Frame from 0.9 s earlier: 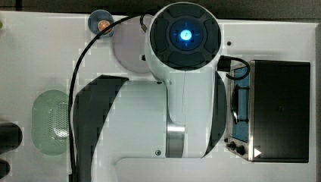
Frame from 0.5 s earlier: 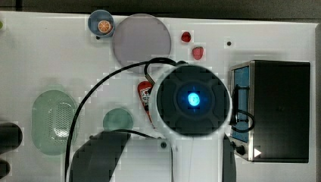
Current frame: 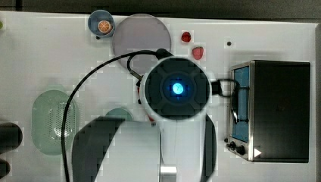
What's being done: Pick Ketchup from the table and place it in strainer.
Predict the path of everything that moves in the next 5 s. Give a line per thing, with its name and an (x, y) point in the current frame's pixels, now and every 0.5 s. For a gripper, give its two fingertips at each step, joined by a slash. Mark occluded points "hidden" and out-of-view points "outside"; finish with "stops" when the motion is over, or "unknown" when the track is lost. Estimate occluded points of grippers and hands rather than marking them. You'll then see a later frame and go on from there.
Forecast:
red ketchup bottle: (148, 102) hidden hidden hidden hidden hidden hidden hidden (63, 107) (51, 115) (55, 115)
gripper: (179, 109)/(151, 90) (167, 95)/(141, 95) (164, 96)/(141, 99) (161, 100)/(140, 104) (159, 103)/(140, 107) (157, 101)/(142, 104) (159, 99)/(141, 102) (116, 84)/(94, 89) (61, 114)/(41, 116) (53, 120)/(35, 119) (69, 118)/(45, 117)

